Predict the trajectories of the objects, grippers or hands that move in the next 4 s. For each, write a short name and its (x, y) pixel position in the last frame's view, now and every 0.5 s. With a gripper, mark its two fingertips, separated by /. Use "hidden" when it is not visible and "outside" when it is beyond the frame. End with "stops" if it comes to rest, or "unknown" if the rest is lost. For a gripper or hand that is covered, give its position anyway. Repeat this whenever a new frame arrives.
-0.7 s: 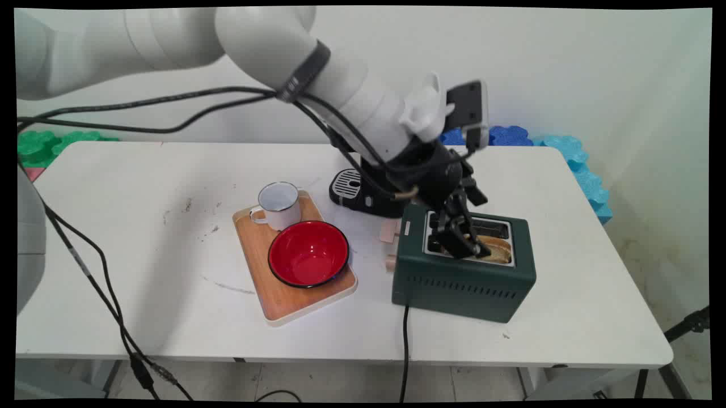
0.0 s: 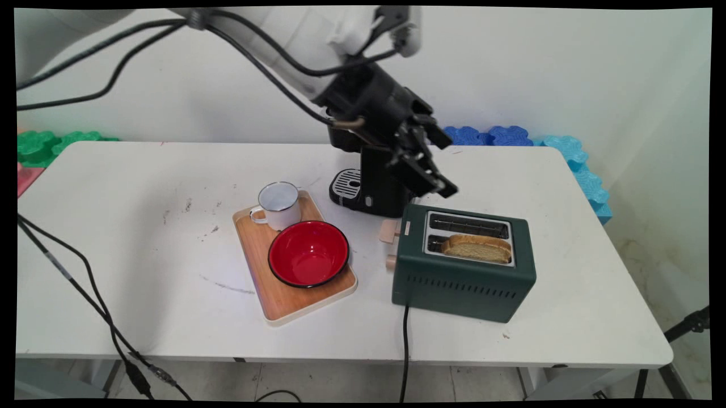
beige toaster lever: (388, 231) (388, 231) (388, 231) (388, 232) (388, 235) (388, 240) (388, 247) (388, 252) (388, 254)
black robot gripper: (451, 193)/(447, 143) (421, 199)/(425, 172) (391, 204)/(403, 200) (387, 220)/(395, 218) (387, 232)/(392, 227) (389, 235)/(394, 231) (388, 241)/(393, 237) (387, 246)/(391, 241) (387, 247)/(391, 243)

